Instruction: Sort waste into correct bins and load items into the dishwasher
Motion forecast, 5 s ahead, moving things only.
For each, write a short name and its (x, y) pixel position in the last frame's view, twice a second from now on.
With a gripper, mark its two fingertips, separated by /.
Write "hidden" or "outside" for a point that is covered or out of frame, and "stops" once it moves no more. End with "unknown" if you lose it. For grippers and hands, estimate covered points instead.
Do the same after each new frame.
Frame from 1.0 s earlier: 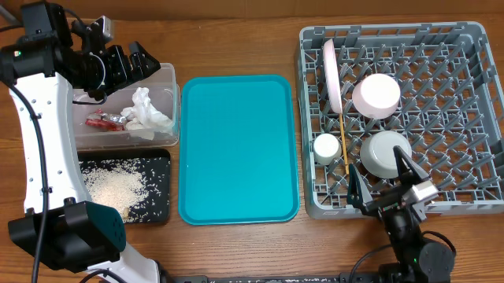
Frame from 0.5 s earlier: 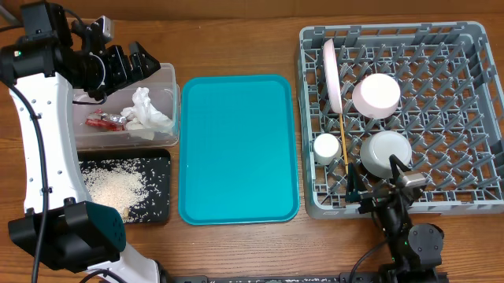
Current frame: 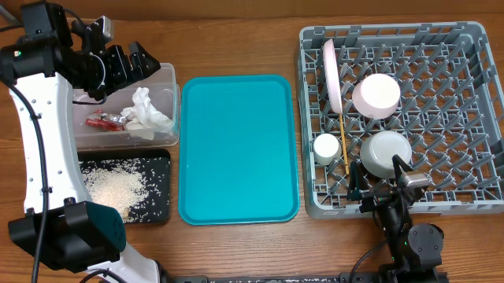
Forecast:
robot's left gripper: (129, 82)/(160, 66) (129, 82)/(160, 66) (110, 81)/(147, 66) (84, 122)/(138, 115) (129, 205)/(173, 198) (134, 168)/(173, 165) (140, 164)/(177, 163) (141, 166)/(182, 166) stops

